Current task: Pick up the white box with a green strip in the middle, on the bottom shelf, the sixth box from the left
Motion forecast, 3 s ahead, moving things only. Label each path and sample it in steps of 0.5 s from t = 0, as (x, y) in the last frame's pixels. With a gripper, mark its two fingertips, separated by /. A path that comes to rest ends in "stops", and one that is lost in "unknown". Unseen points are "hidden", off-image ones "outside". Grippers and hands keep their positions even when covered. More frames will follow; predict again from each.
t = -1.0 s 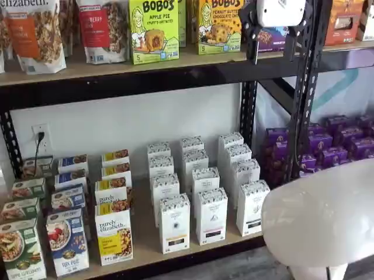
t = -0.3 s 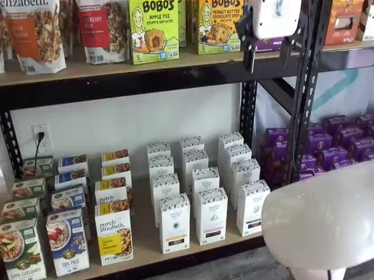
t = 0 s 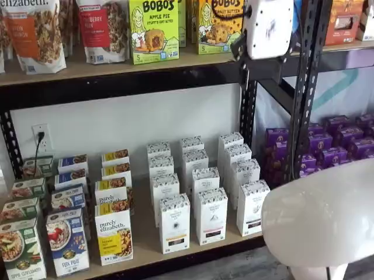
white gripper with black fingers: (245, 90)/(278, 85) (238, 123)/(269, 117) (232, 148)/(262, 143) (231, 166)/(260, 162) (230, 185)/(258, 181) (227, 194)/(252, 190) (225, 195)/(248, 191)

